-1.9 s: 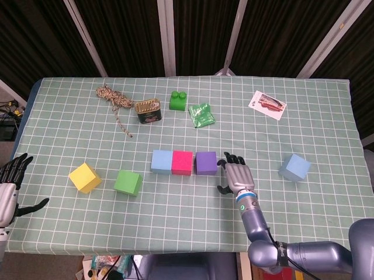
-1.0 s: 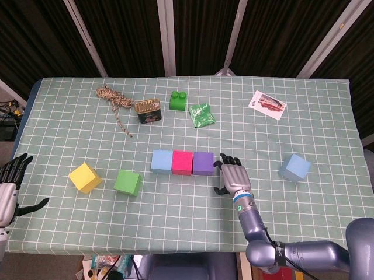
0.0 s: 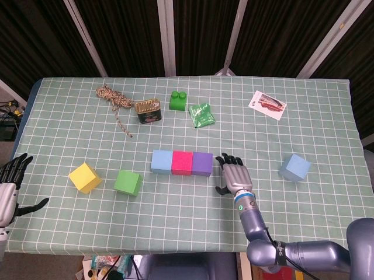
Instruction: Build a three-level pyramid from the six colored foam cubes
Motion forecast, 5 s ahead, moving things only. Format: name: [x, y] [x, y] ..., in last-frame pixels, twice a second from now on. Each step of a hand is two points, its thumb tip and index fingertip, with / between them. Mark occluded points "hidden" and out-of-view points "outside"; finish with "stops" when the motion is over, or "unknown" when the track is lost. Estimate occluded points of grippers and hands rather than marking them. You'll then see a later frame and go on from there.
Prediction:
left robot hand: [48, 199]/[32, 157] [47, 199]/[31, 157] [45, 198]/[31, 157] [42, 197]/[27, 156] [62, 191]/[52, 149] [91, 187]/[95, 145] [110, 189]/[120, 149] [121, 194]/[134, 157] [124, 194]/[137, 158] [127, 196]/[140, 160] [131, 190]/[143, 150]
right robot hand: [216, 187]/[216, 158] [234, 184]/[237, 152] [257, 188]/[260, 154] [258, 191]/[261, 156] [256, 189]/[260, 152] [257, 188]/[261, 152] [255, 189]/[259, 152] [254, 189]/[258, 153] stops

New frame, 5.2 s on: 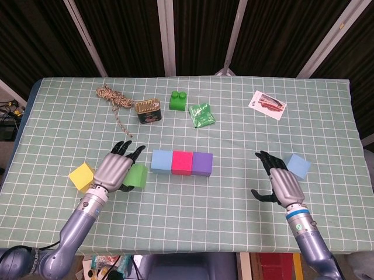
green foam cube: [134, 175] [149, 159] [171, 152] [181, 151] [185, 153] [190, 155] [192, 157] [194, 158] stops
left robot hand: [133, 187]/[144, 146] [148, 171]/[160, 129] [172, 163]/[181, 121] [183, 161]/[191, 120] [189, 163]/[196, 122] [193, 165]/[201, 125] [195, 166]/[205, 127] [197, 167]/[207, 129] stops
right robot hand: [252, 190]/[256, 153] [255, 185]/[261, 149] [257, 183]/[262, 147] stops

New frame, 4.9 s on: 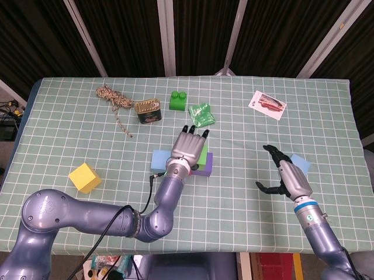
yellow foam cube: [85, 178] [85, 178] [85, 178] [85, 178] [85, 178] [85, 178] [85, 178] [85, 178] [85, 178] [86, 179] [91, 172]
left robot hand: [198, 166]/[208, 131] [197, 168]/[208, 130] [197, 166]/[207, 126] [176, 160]/[186, 117] [134, 158]/[145, 115] [102, 174]/[119, 134] [69, 189]/[88, 150] [65, 188]/[88, 153] [73, 189]/[100, 158] [77, 190]/[103, 159] [84, 183]/[102, 148]
right robot hand: [256, 183]/[264, 146] [256, 183]/[264, 146] [257, 182]/[264, 146] [260, 179]/[268, 144] [265, 176]/[274, 141] [269, 172]/[280, 137] [269, 172]/[280, 138] [269, 174]/[279, 140] [269, 175]/[280, 141] [269, 176]/[279, 142] [267, 177]/[277, 142]

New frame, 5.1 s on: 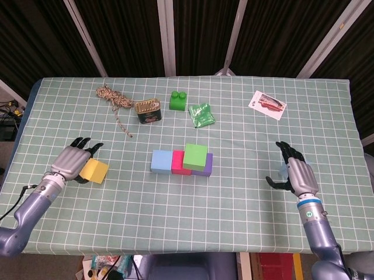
yellow foam cube: [93, 170] [108, 162] [117, 161] [119, 159] [119, 159] [119, 159] [119, 159] [119, 159] [119, 159] [119, 160] [121, 156]
left robot hand: [87, 181]/[102, 144] [105, 173]/[111, 135] [116, 171]/[120, 134] [115, 171]/[119, 135] [119, 165]/[123, 126] [124, 163]/[129, 123] [121, 166]/[128, 127] [117, 169]/[125, 132] [114, 170]/[126, 134] [114, 169]/[126, 135] [117, 165]/[129, 131]
right robot hand: [266, 177]/[276, 142] [265, 178]/[275, 143] [264, 178]/[274, 143] [263, 179]/[272, 143] [263, 179]/[271, 143] stops

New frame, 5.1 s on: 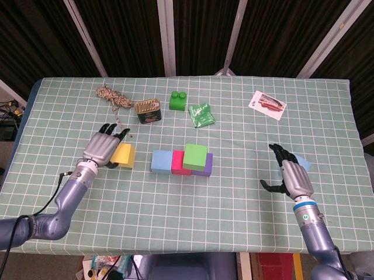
yellow foam cube: [122, 155] [139, 150] [155, 150] [166, 154] [169, 155] [168, 156] [170, 155] [171, 155] stops
left robot hand: [117, 164]/[129, 129] [134, 159]/[146, 123] [151, 159]/[165, 123] [163, 162]/[177, 127] [166, 164]/[180, 128] [166, 164]/[179, 128] [168, 164]/[181, 128] [169, 164]/[182, 127] stops

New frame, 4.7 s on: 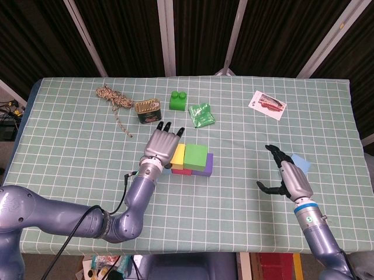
left robot hand: [171, 165]/[183, 128] [172, 166]/[184, 128] [172, 166]/[185, 128] [173, 166]/[185, 128] [172, 166]/[184, 128] [169, 165]/[181, 127] [166, 163]/[178, 123] [155, 156]/[164, 113] [125, 156]/[129, 110] [95, 173]/[92, 127] [82, 179]/[75, 133]
right robot hand: [257, 182]/[265, 146] [257, 182]/[265, 146] [257, 183]/[265, 146] [257, 183]/[265, 146] [257, 183]/[265, 146] [257, 183]/[265, 147] [257, 182]/[266, 146] [259, 181]/[267, 146] [262, 181]/[270, 146] [271, 180]/[280, 147] [283, 178]/[293, 147]

